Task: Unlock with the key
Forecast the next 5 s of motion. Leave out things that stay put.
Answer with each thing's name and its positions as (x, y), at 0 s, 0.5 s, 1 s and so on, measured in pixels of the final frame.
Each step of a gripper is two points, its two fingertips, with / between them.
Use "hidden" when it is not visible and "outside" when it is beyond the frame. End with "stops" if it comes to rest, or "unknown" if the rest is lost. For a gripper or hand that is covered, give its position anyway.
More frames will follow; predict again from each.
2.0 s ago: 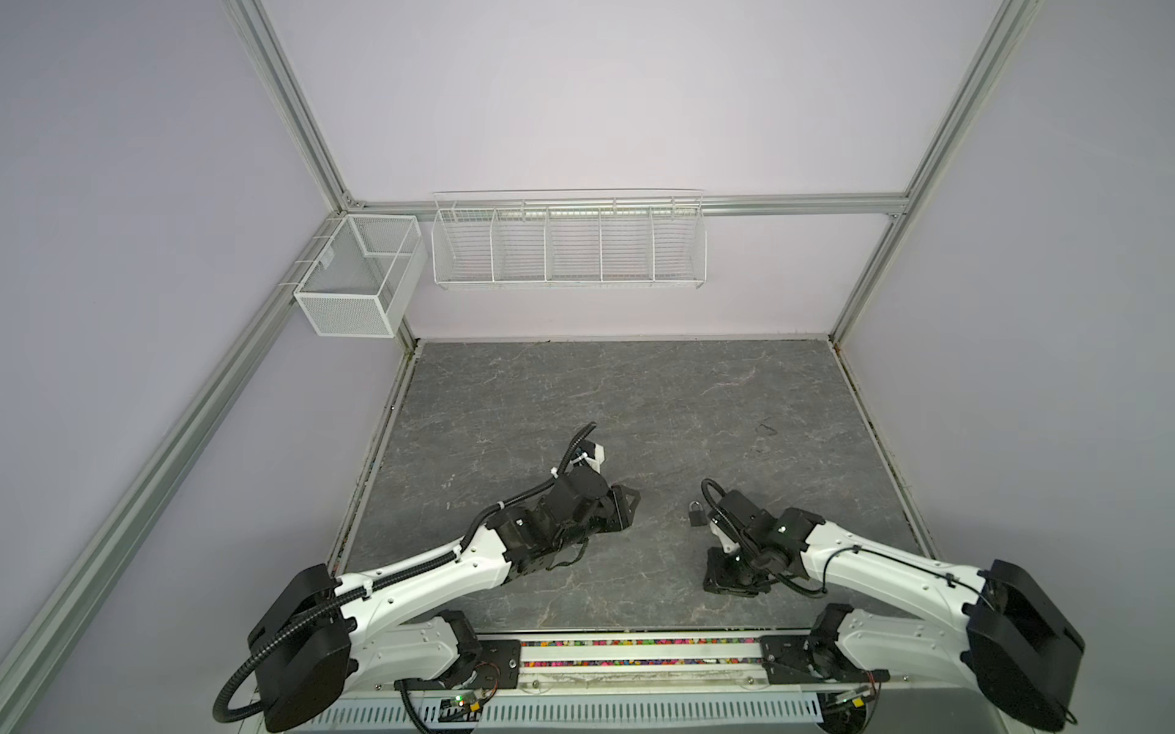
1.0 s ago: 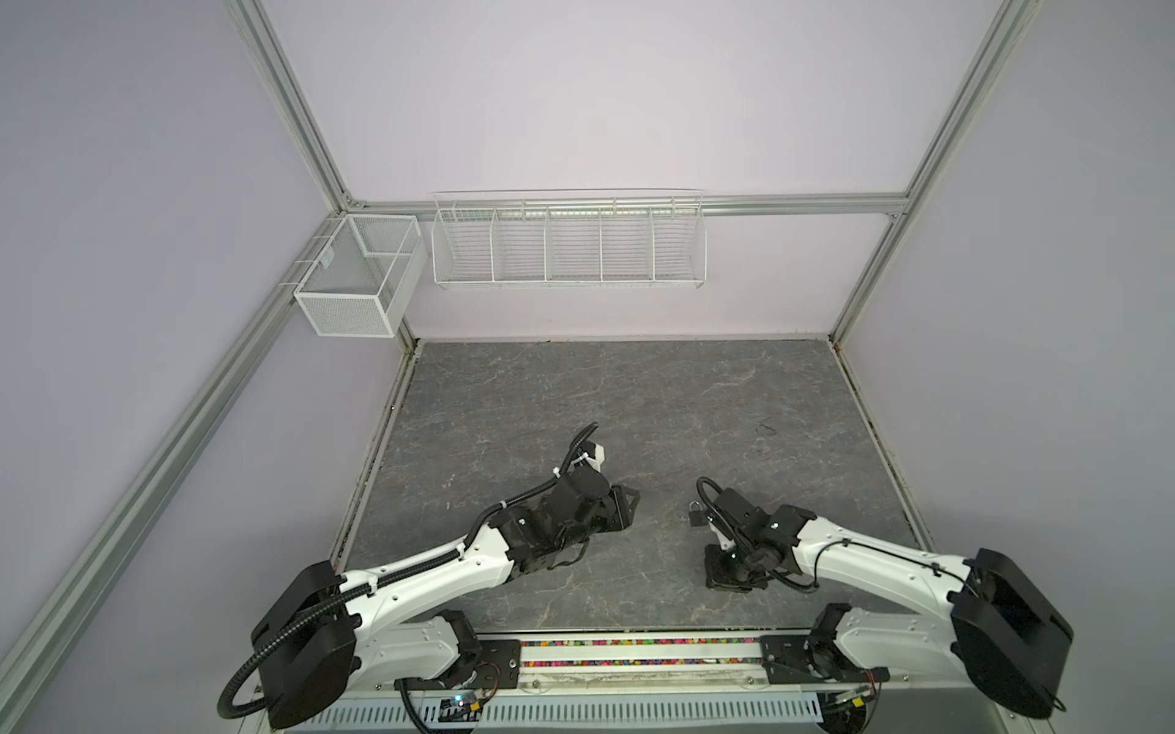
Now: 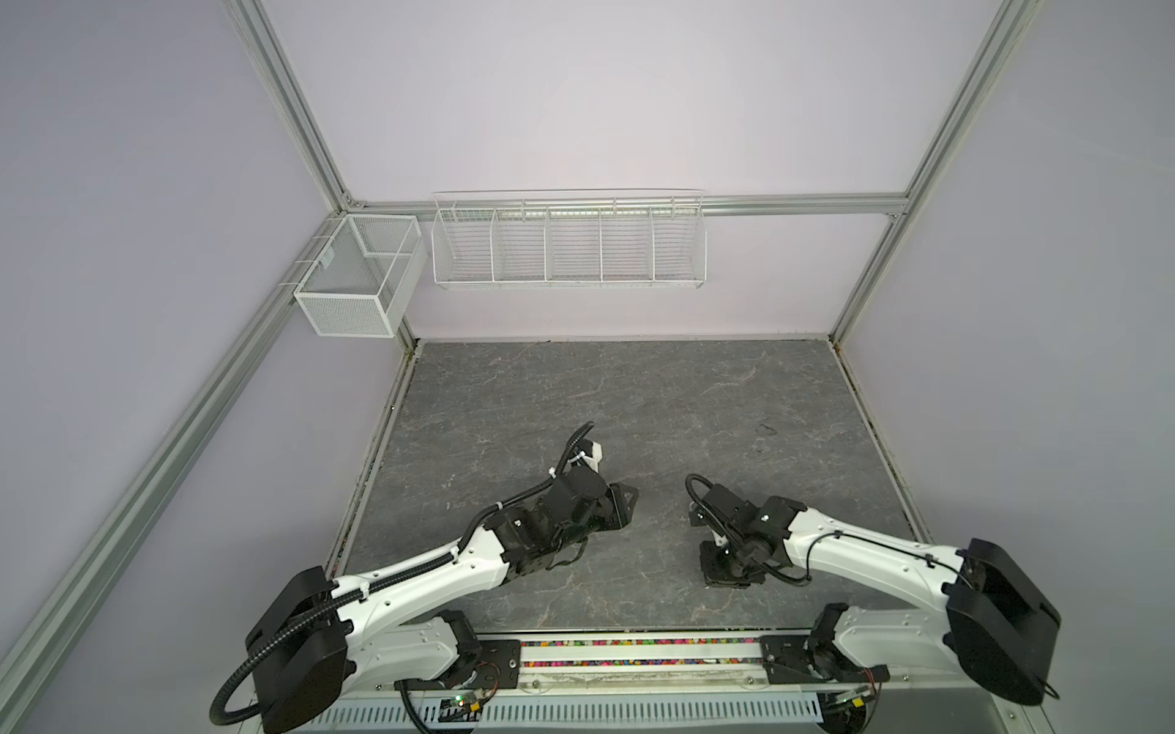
robot's left gripper: (615, 496)/(636, 493) (612, 495)/(634, 493) (610, 493)/(632, 491) (604, 495)/(626, 493) (603, 494)/(625, 492) (603, 494)/(625, 492) (603, 494)/(625, 492) (604, 495)/(626, 493) (621, 495)/(640, 489) (639, 502)/(649, 486) (642, 497)/(645, 475)
robot's right gripper: (706, 581)/(716, 581) (701, 585)/(714, 589) (701, 586)/(711, 590) (702, 577)/(707, 579) (706, 575)/(709, 576) (705, 577)/(711, 578) (700, 573)/(706, 574) (700, 569)/(702, 569) (703, 562)/(705, 562) (700, 541)/(701, 541) (690, 510)/(692, 511)

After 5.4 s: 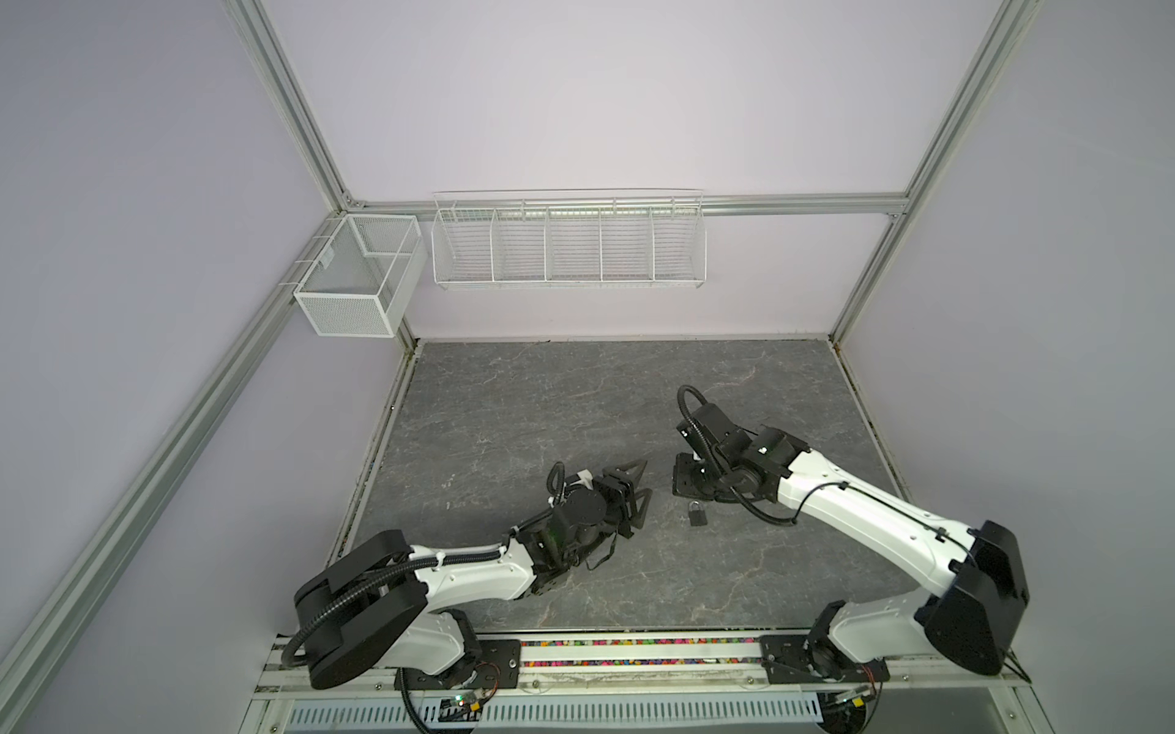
robot's left gripper: (650, 490)/(645, 463) (674, 474)/(665, 447) (668, 462)/(658, 440) (662, 453)/(659, 447) (659, 453)/(658, 451) (627, 398)/(627, 397) (653, 387)/(655, 387) (673, 387)/(674, 388) (685, 391)/(687, 393) stops
robot's right gripper: (680, 484)/(682, 484) (671, 459)/(673, 460) (671, 457)/(673, 457) (672, 458)/(674, 458) (672, 459)/(674, 459) (680, 441)/(698, 443) (680, 420)/(689, 409) (683, 417)/(682, 402) stops

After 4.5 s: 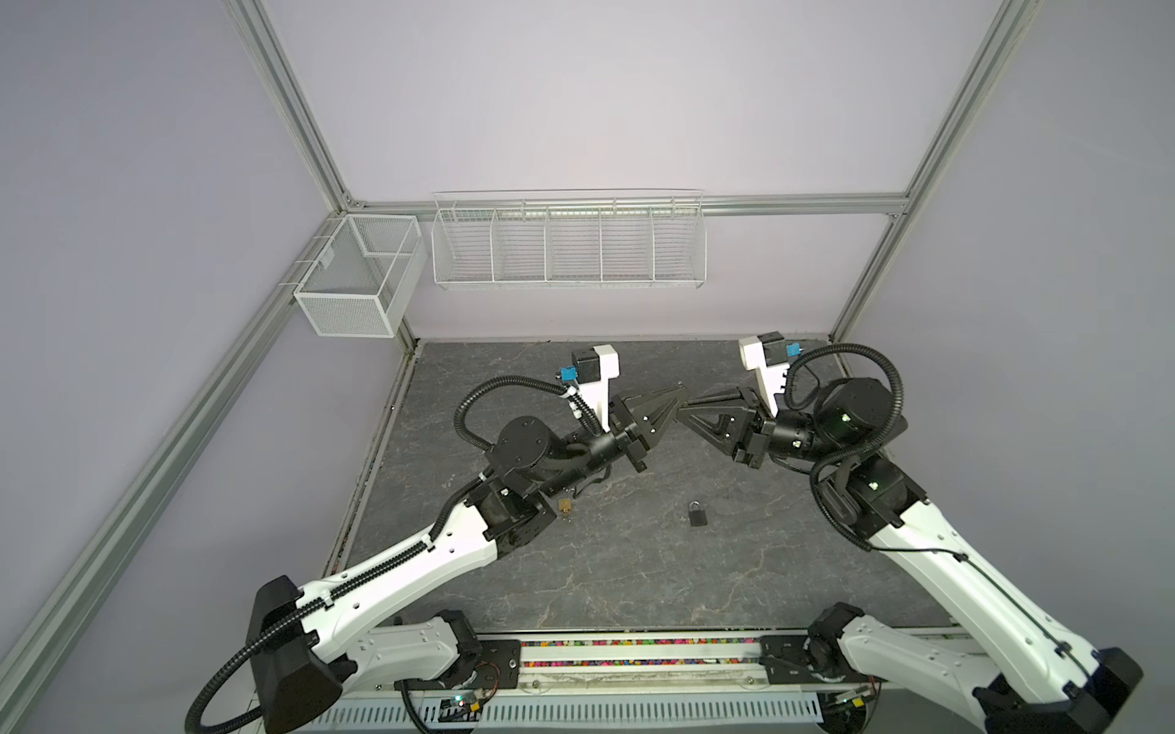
small silver key: (678, 409) (678, 413) (677, 417) (674, 419) (673, 417) (674, 413) (677, 411) (680, 411) (694, 430) hidden hidden
robot's left gripper: (685, 390)/(686, 392) (685, 391)/(686, 392) (681, 396)/(685, 400) (678, 393)/(680, 395) (677, 393)/(679, 394) (680, 387)/(681, 388) (680, 386)/(681, 387) (678, 384)/(682, 388) (637, 388)/(656, 394) (642, 451)/(670, 449) (685, 494)/(716, 494)
robot's right gripper: (676, 413)/(675, 408) (677, 411)/(677, 409) (677, 412)/(677, 411) (674, 420)/(674, 418) (673, 421)/(673, 418) (675, 416)/(675, 410) (677, 411)/(677, 408) (678, 409)/(678, 408) (692, 434)/(693, 434) (731, 507)/(733, 507) (756, 518)/(757, 519)

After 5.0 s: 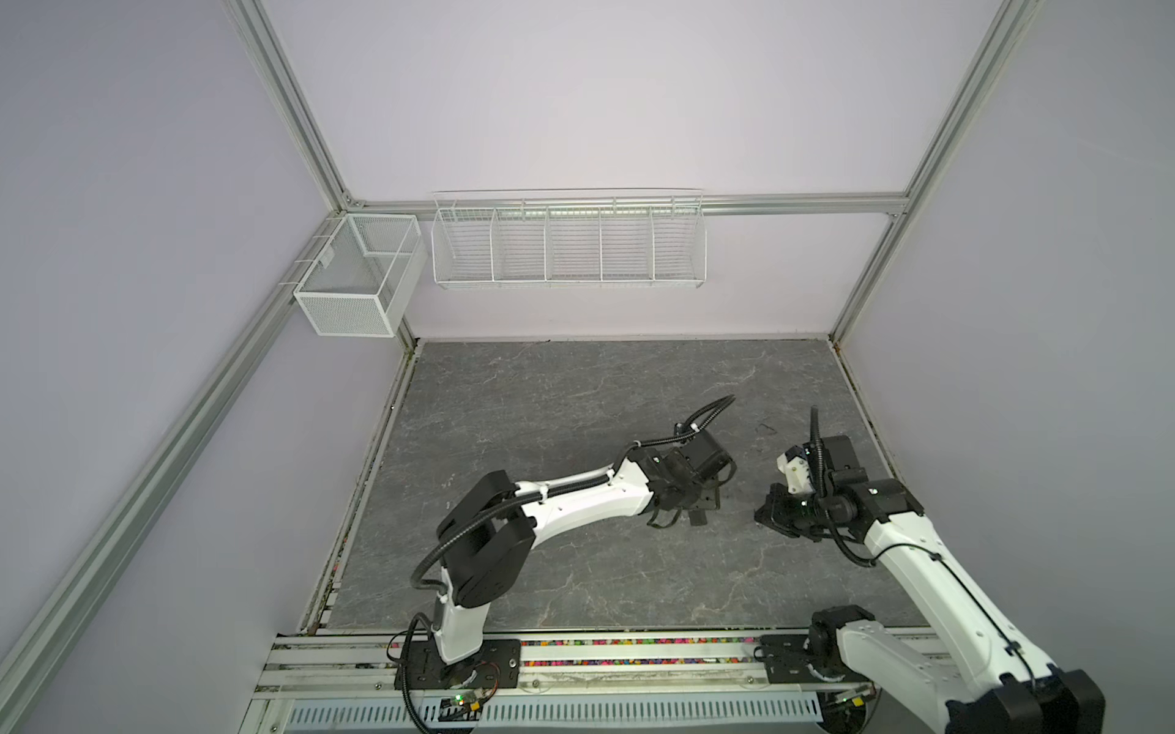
black padlock: (698, 514) hidden hidden hidden hidden hidden hidden (624, 435) (629, 433) (634, 434) (638, 437)
small silver key: hidden hidden hidden hidden hidden hidden hidden (716, 481) (679, 472) (663, 466) (661, 463)
robot's left gripper: (685, 494)/(716, 494) (685, 518)/(717, 521) (690, 516)/(716, 518) (690, 515)/(711, 517) (691, 516)/(711, 517) (691, 514)/(705, 515) (668, 481)/(683, 479) (623, 447)/(635, 441) (624, 436)/(632, 428) (636, 444)/(644, 435) (639, 446)/(646, 436)
robot's right gripper: (756, 518)/(757, 519) (761, 516)/(762, 517) (759, 513)/(761, 514) (759, 513)/(760, 513) (758, 513)/(759, 514) (758, 513)/(759, 513) (754, 497)/(756, 498) (722, 491)/(724, 491) (677, 476)/(679, 475) (665, 468)/(667, 467) (661, 469)/(663, 468)

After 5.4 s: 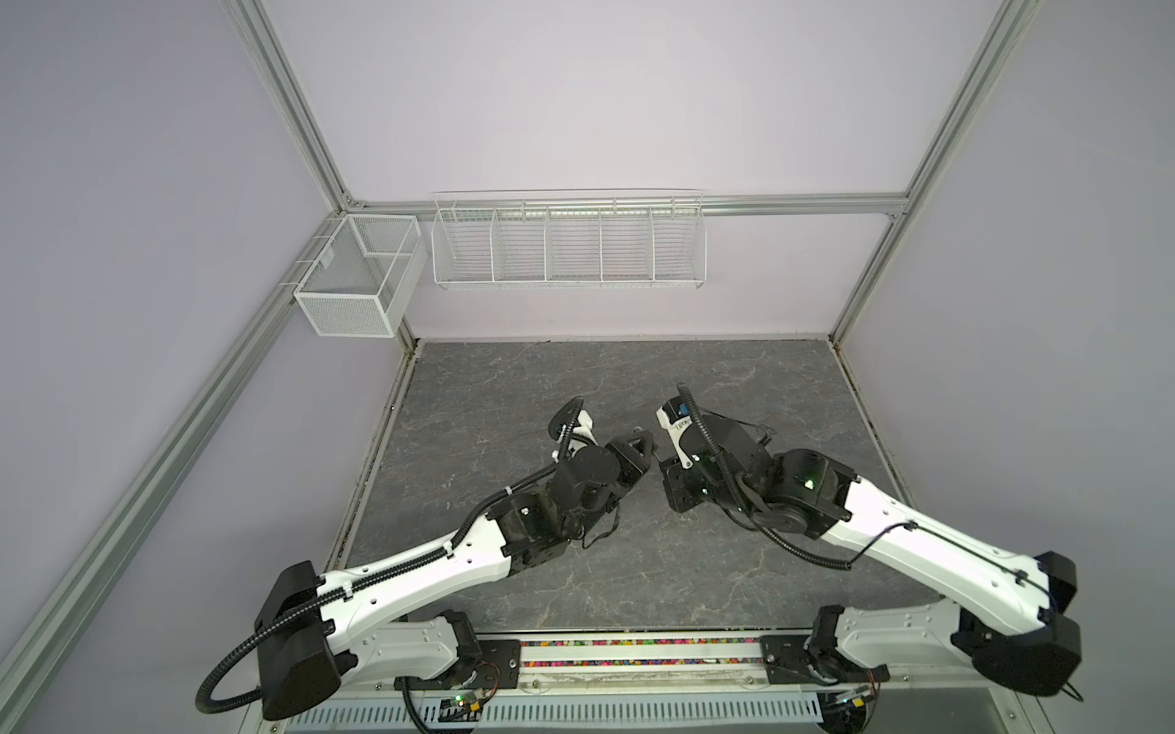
robot's right gripper: (662, 466)/(663, 465) (663, 460)/(665, 459) (661, 459)/(663, 458) (659, 456)/(661, 455) (653, 450)/(654, 450) (653, 442)/(654, 442) (652, 444)/(660, 442) (675, 438)/(702, 432) (661, 427)/(703, 414) (647, 430)/(694, 413) (642, 426)/(690, 409)

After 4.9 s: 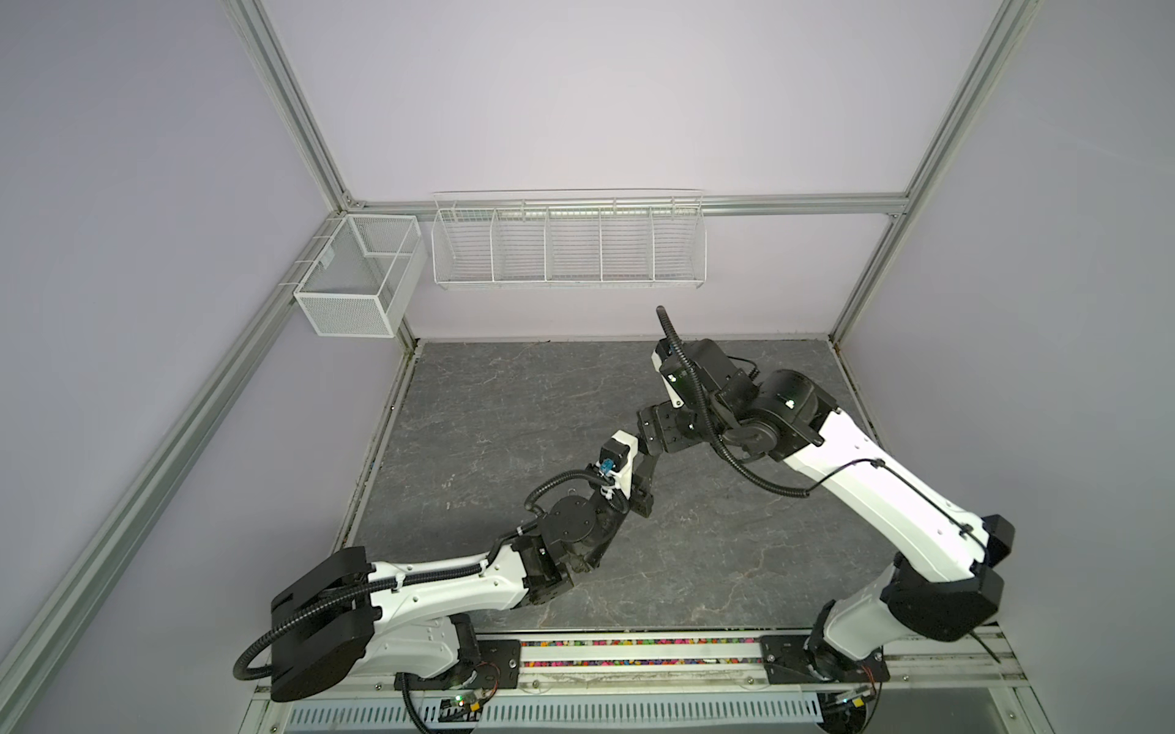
black padlock: (650, 451) (648, 453) (648, 454) (650, 455) (652, 459) (652, 459) (650, 456) (650, 483) hidden hidden hidden
robot's left gripper: (643, 437)/(658, 445) (639, 449)/(653, 458) (639, 450)/(654, 459) (639, 449)/(654, 459) (641, 453)/(655, 463) (639, 453)/(654, 463) (638, 450)/(653, 458) (631, 476)/(646, 479) (647, 506)/(661, 508) (637, 519)/(650, 521) (633, 523)/(646, 525)
robot's right gripper: (641, 426)/(689, 408) (652, 425)/(702, 407) (643, 427)/(693, 404) (649, 426)/(698, 403) (670, 436)/(720, 413) (679, 447)/(728, 424) (684, 448)/(734, 427) (706, 475)/(753, 467) (709, 492)/(751, 493) (720, 489)/(760, 497) (719, 489)/(759, 498)

